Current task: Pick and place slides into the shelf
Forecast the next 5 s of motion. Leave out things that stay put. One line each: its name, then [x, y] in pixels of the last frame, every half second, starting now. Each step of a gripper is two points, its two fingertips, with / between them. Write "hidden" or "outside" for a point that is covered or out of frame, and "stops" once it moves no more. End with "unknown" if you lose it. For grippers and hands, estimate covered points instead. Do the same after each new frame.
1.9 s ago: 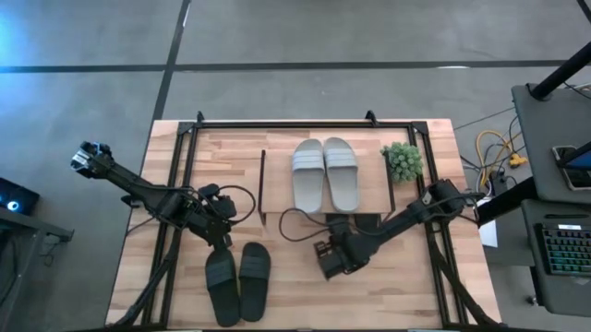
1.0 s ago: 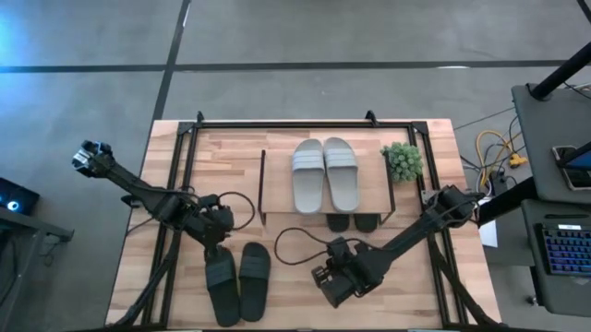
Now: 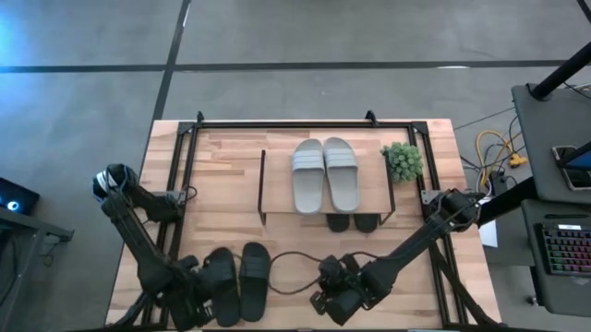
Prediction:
robot's left gripper: [209, 294]/[209, 294] [200, 296]/[200, 296] [194, 283]/[194, 283] [194, 280]/[194, 280] [192, 280]/[192, 280] [193, 284]/[193, 284] [199, 278]/[199, 278] [204, 265]/[204, 265] stops
robot's right gripper: [317, 280]/[317, 280] [286, 272]/[286, 272] [273, 282]/[277, 275] [267, 284]/[271, 276] [261, 284]/[265, 276] [267, 285]/[269, 275] [250, 276]/[254, 263] [248, 274]/[249, 261] [252, 283]/[253, 270] [252, 277]/[253, 264] [256, 279]/[257, 266]

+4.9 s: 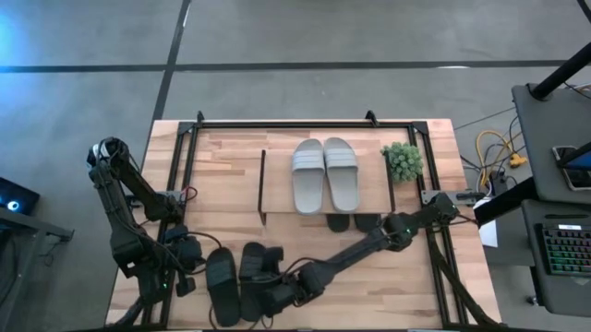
black slide sandal: [253, 281] [256, 280] [260, 279] [293, 261] [299, 257] [301, 255] [300, 255] [300, 250] [302, 243] [304, 237] [307, 227]
robot's right gripper: [256, 282]/[257, 270] [258, 276]/[259, 265] [263, 264]/[263, 263] [294, 242]/[295, 242] [307, 242]/[308, 241] [315, 250]/[318, 246] [309, 254]/[314, 247] [306, 293]/[308, 291] [290, 296]/[290, 296] [290, 274]/[290, 274] [297, 253]/[297, 253]

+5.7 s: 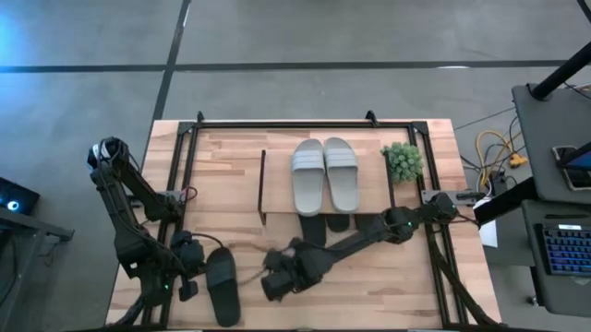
black slide sandal: [223, 286] [223, 286] [223, 286] [225, 286] [231, 284] [241, 283] [249, 284] [256, 284] stops
robot's left gripper: [208, 268]/[208, 268] [205, 283]/[205, 283] [203, 286]/[203, 286] [205, 285]/[205, 285] [211, 279]/[212, 284] [224, 271]/[225, 275] [234, 274]/[235, 279] [244, 278]/[244, 282] stops
robot's right gripper: [280, 263]/[280, 263] [277, 287]/[277, 287] [286, 293]/[286, 293] [284, 290]/[284, 289] [268, 287]/[273, 278] [258, 285]/[262, 273] [259, 284]/[261, 272] [261, 281]/[262, 269] [267, 284]/[268, 272] [266, 274]/[267, 263] [266, 272]/[267, 267]

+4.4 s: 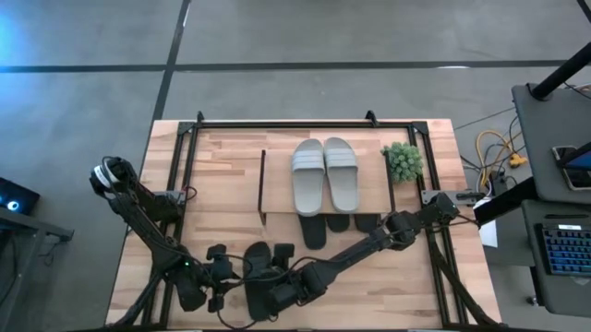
black slide sandal: [259, 281] [259, 281] [263, 279] [280, 270] [284, 259] [284, 248] [284, 248] [285, 252] [285, 255] [284, 255] [283, 245]
robot's right gripper: [266, 275]/[268, 264] [266, 274]/[267, 267] [268, 266]/[268, 265] [286, 252]/[286, 251] [295, 239]/[295, 239] [294, 231]/[294, 230] [294, 242]/[299, 236] [296, 281]/[302, 276] [294, 280]/[298, 277] [292, 307]/[297, 303] [284, 286]/[287, 284]

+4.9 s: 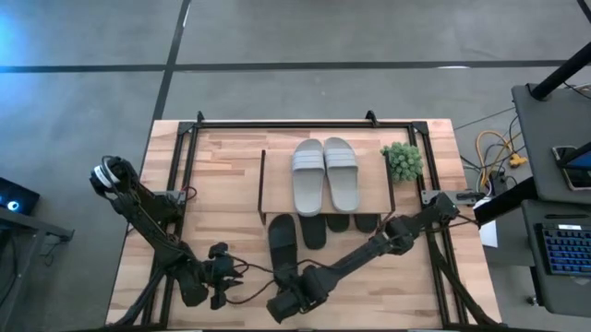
black slide sandal: [311, 214] [311, 214] [311, 214] [311, 214] [311, 214] [311, 211] [309, 198] stops
black slide sandal: [284, 251] [280, 221] [280, 195] stops
robot's left gripper: [242, 277]/[242, 282] [242, 278]/[242, 283] [241, 279]/[241, 283] [241, 279]/[241, 283] [241, 278]/[241, 283] [241, 279]/[241, 283] [241, 279]/[241, 284] [242, 281]/[242, 285] [258, 280]/[257, 285] [232, 269]/[228, 273] [225, 280]/[220, 284]
robot's right gripper: [284, 294]/[287, 291] [278, 259]/[280, 256] [275, 239]/[278, 236] [274, 237]/[277, 234] [304, 260]/[307, 258] [314, 255]/[317, 253] [303, 233]/[306, 231] [303, 247]/[306, 245] [289, 268]/[291, 265] [293, 257]/[294, 255] [257, 298]/[257, 294]

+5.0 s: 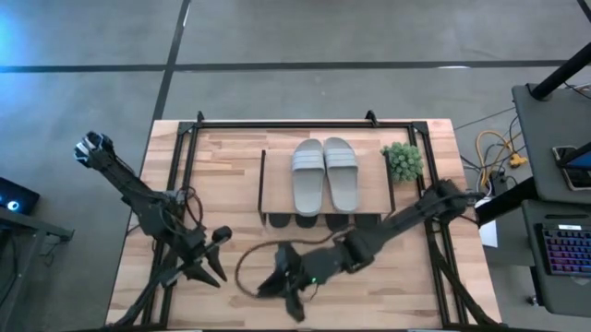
robot's left gripper: [225, 280]/[220, 284] [226, 220]/[223, 224] [239, 179]/[238, 182] [229, 180]/[228, 184] [218, 191]/[217, 195] [228, 198]/[227, 201] [233, 202]/[232, 206] stops
robot's right gripper: [257, 298]/[257, 294] [327, 228]/[327, 225] [374, 210]/[373, 207] [384, 201]/[383, 199] [387, 206]/[386, 204] [387, 210]/[386, 208] [383, 207]/[383, 204] stops

